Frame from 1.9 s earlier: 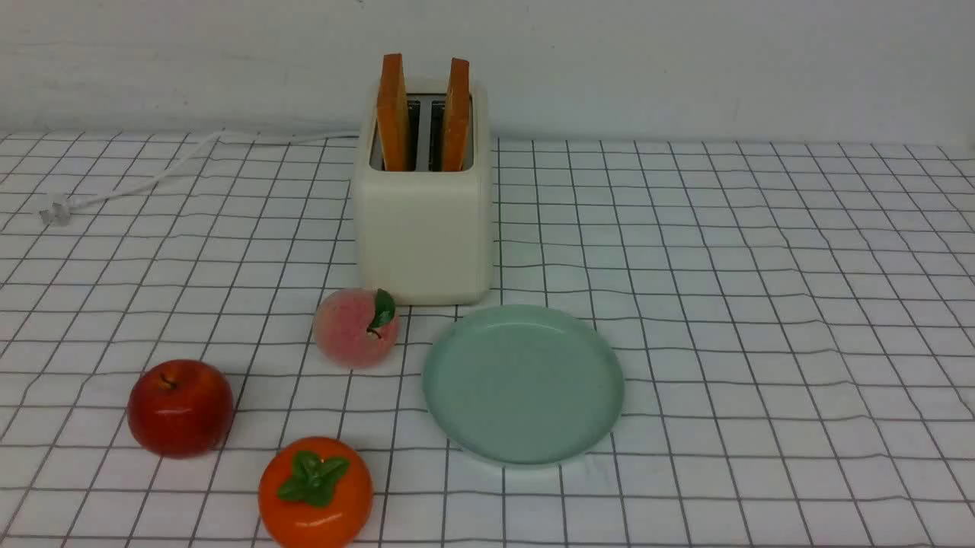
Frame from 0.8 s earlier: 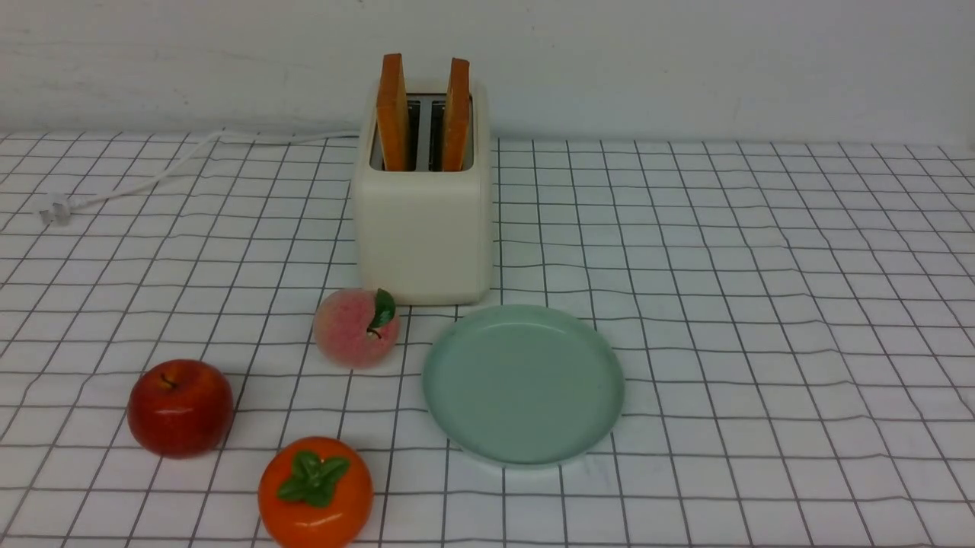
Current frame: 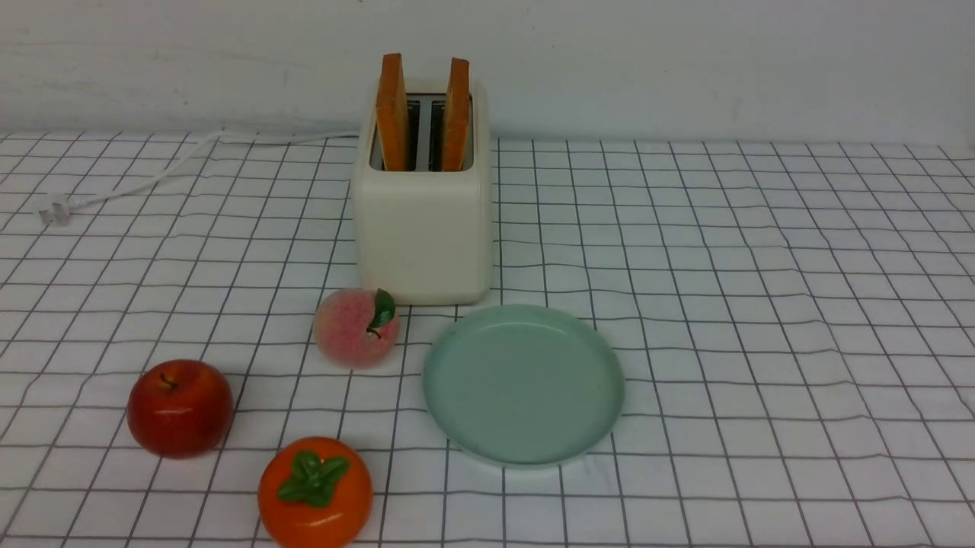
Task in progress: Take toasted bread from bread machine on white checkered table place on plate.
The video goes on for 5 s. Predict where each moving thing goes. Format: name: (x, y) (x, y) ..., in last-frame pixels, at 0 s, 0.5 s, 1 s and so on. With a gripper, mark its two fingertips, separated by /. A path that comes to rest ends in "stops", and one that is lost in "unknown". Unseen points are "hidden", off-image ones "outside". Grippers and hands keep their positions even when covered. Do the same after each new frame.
toasted bread slice: (393, 122) (393, 122) (393, 122) (393, 122) (393, 122) (393, 122) (393, 122) (398, 113) (469, 182) (591, 373) (572, 369)
robot's left gripper: outside outside outside (53, 297)/(53, 297) (273, 47)/(273, 47) (373, 68)/(428, 73) (378, 84)/(435, 88) (400, 102)/(408, 102) outside (571, 305)/(581, 305) (561, 310)/(570, 309)

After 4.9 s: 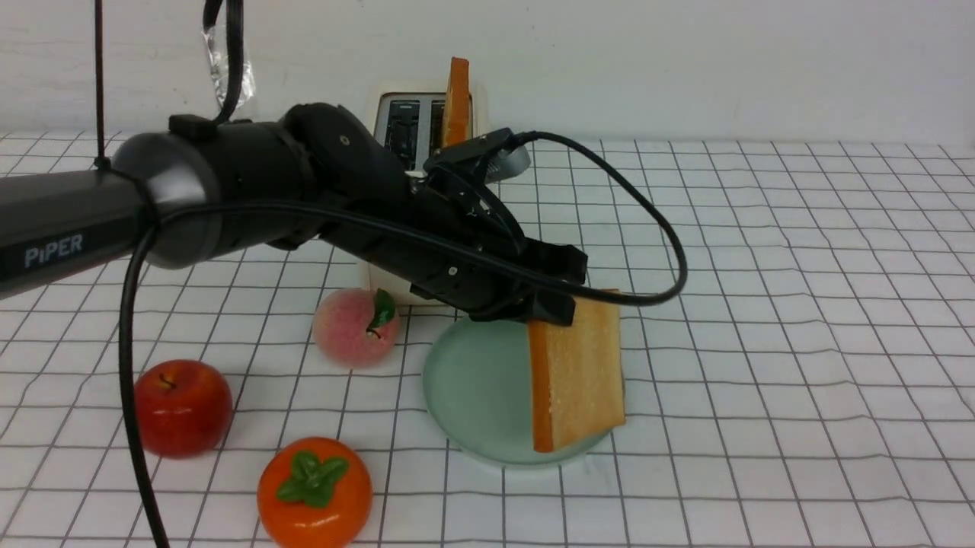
toasted bread slice: (576, 370) (559, 363) (538, 364) (507, 359) (512, 365) stops
toasted bread slice: (456, 123) (456, 123) (456, 123) (456, 123) (456, 123) (456, 123) (456, 123) (454, 116) (451, 96) (532, 84) (570, 251)
robot's left gripper: (563, 315)/(572, 314) (551, 293)/(560, 292) (514, 318)/(563, 324) (476, 145)/(532, 157) (276, 155)/(276, 155) (60, 253)/(60, 253) (68, 267)/(68, 267) (75, 273)/(75, 273) (76, 274)/(77, 274) (74, 286)/(74, 286) (84, 341)/(85, 341)
robot's right gripper: outside outside outside outside (851, 424)/(856, 423) (577, 243)/(582, 242) (450, 114)/(497, 114) (430, 114)/(471, 112) (447, 98)/(457, 98) outside (629, 198)/(640, 195)

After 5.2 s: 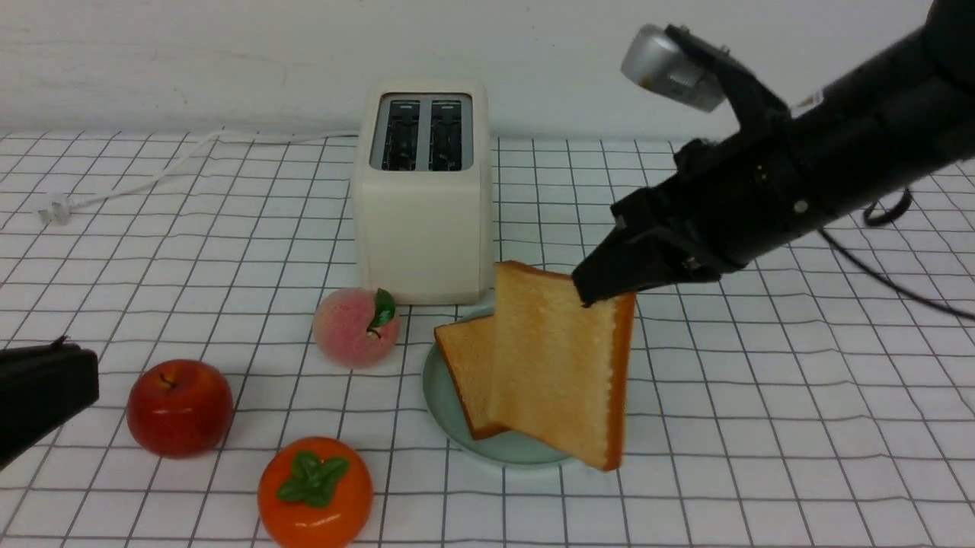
toasted bread slice: (559, 364) (501, 347) (516, 356) (533, 374) stops
robot's left gripper: (87, 368)/(87, 368) (88, 389)/(88, 389) (88, 391)/(88, 391) (86, 355)/(86, 355) (7, 359)/(7, 359) (90, 491)/(90, 491) (108, 528)/(108, 528) stops
robot's right gripper: (580, 283)/(589, 283) (534, 290)/(540, 294) (549, 315)/(575, 322) (671, 249)/(703, 251) outside outside outside outside outside stops

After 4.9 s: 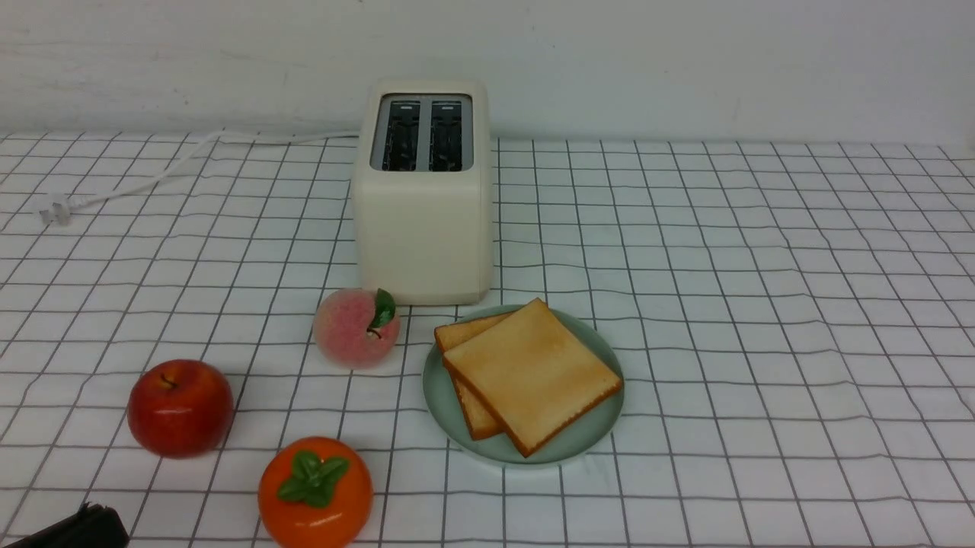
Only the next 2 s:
robot's left gripper: (107, 531)/(111, 532) outside outside stops

